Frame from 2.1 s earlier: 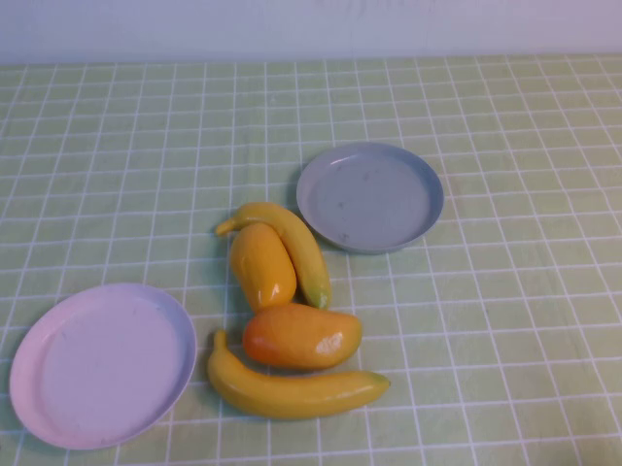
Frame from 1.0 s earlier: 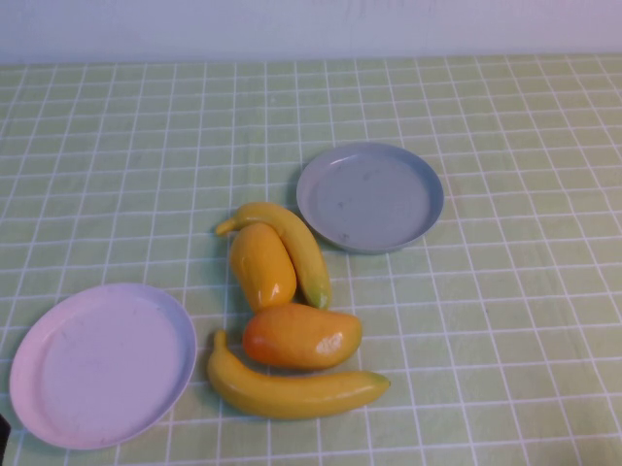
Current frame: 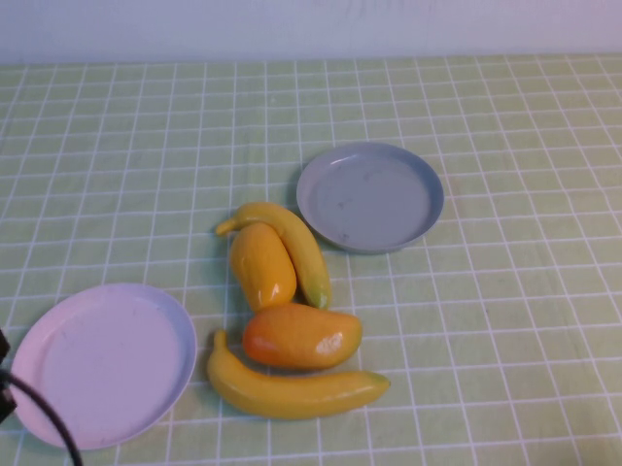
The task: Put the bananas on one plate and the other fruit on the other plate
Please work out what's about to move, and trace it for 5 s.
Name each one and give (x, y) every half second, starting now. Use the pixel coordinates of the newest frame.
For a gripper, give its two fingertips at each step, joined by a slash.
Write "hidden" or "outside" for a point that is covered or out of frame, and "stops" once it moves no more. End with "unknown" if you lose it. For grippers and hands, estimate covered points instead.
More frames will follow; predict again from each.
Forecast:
red-orange mango: (301, 336) (301, 336) (301, 336) (301, 335) (303, 329) (300, 305) (191, 292) (115, 315) (97, 324) (89, 337) (93, 347)
robot's left gripper: outside (149, 266)/(150, 266) (272, 290)/(272, 291) (321, 289)/(318, 349) (313, 303)/(305, 360) (321, 288)/(319, 340) (166, 263)/(207, 298) (89, 315)/(137, 341) (73, 322)/(125, 340) (63, 318)/(125, 338) (112, 270)/(177, 273)

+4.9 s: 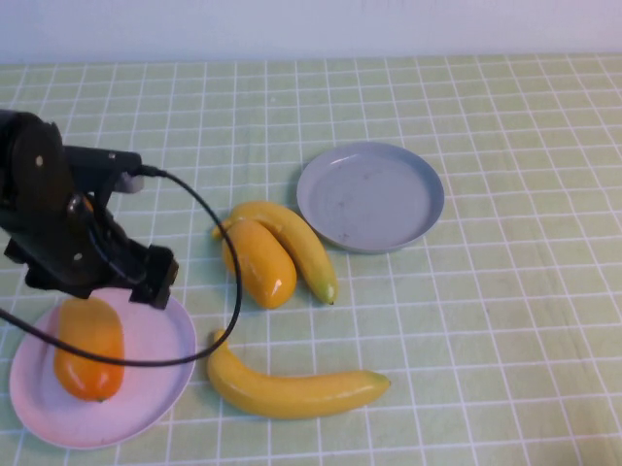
red-orange mango: (89, 349) (106, 340) (94, 350) (98, 344) (96, 349) (95, 350) (95, 337) (95, 316) (95, 309) stops
yellow mango: (259, 263) (259, 263) (263, 264) (259, 249) (243, 169) (124, 322) (83, 395) (92, 378) (103, 383) (114, 387) (116, 391)
robot's left gripper: (93, 293)/(158, 302) (189, 226)/(252, 219) (238, 259)/(297, 253) (236, 255)/(284, 257) (218, 168)/(269, 184) (92, 324)/(128, 373) (72, 376)/(89, 434) (81, 354)/(104, 403) (89, 358)/(122, 406) (123, 326)/(160, 353) (107, 284)/(107, 284)

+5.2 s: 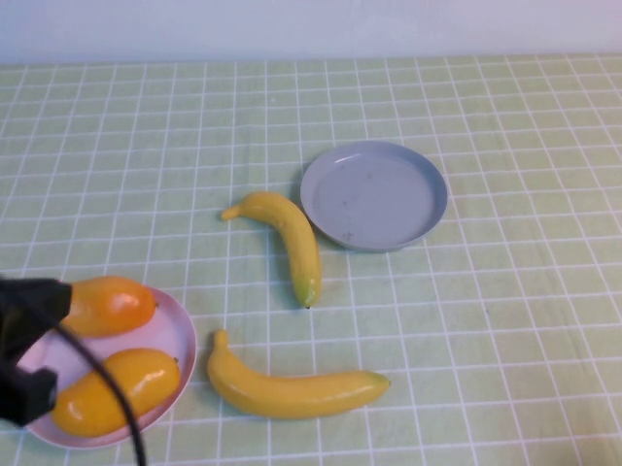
robot's left gripper: (64, 297)/(64, 298) (39, 326)/(39, 326) outside outside outside stops
robot's right gripper: outside outside outside outside outside outside outside outside outside (458, 351)/(458, 351) (321, 414)/(325, 366)

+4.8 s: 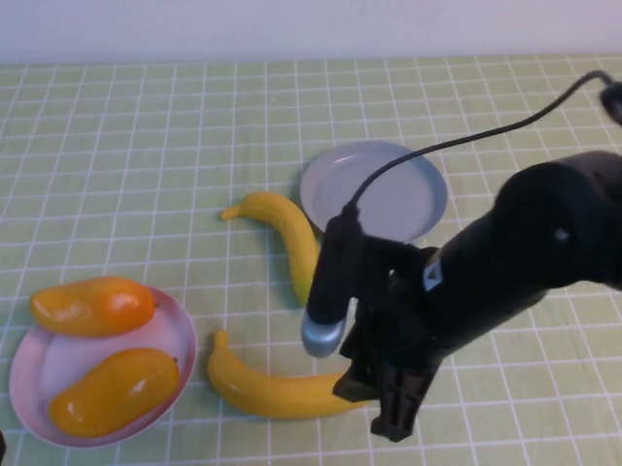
large banana: (289, 390) (289, 390) (289, 388) (308, 336) (379, 193) (404, 175) (397, 187) (399, 192) stops
robot's right gripper: (349, 386)/(354, 356) (294, 415)/(298, 369) (298, 421)/(300, 385) (280, 380)/(291, 351) (388, 180)/(413, 169) (376, 189)/(398, 181) (380, 194)/(411, 185) (329, 185)/(362, 174) (265, 234)/(292, 210) (275, 237)/(301, 213) (279, 254)/(302, 233)

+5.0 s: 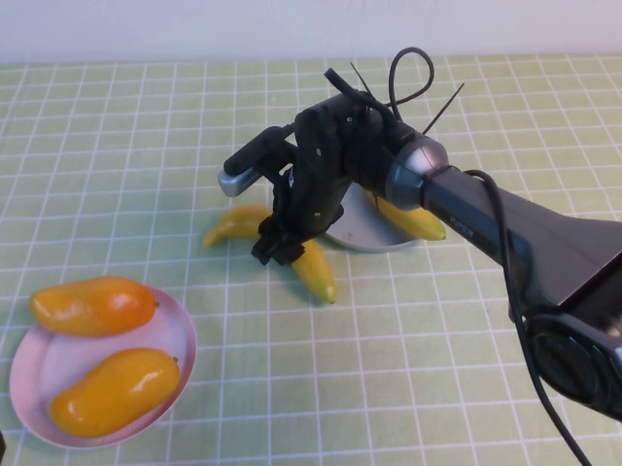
small curved banana: (283, 244) (308, 185) (359, 165) (355, 176) (353, 185) (351, 189) stops
robot's right gripper: (279, 254)/(302, 233) (306, 194)/(331, 182) (354, 171)/(381, 166) (351, 182)/(377, 177) (348, 184)/(381, 178) (353, 169)/(388, 162) (344, 114)/(345, 114) (322, 71)/(322, 71) (526, 244)/(526, 244) (600, 321)/(600, 321) outside

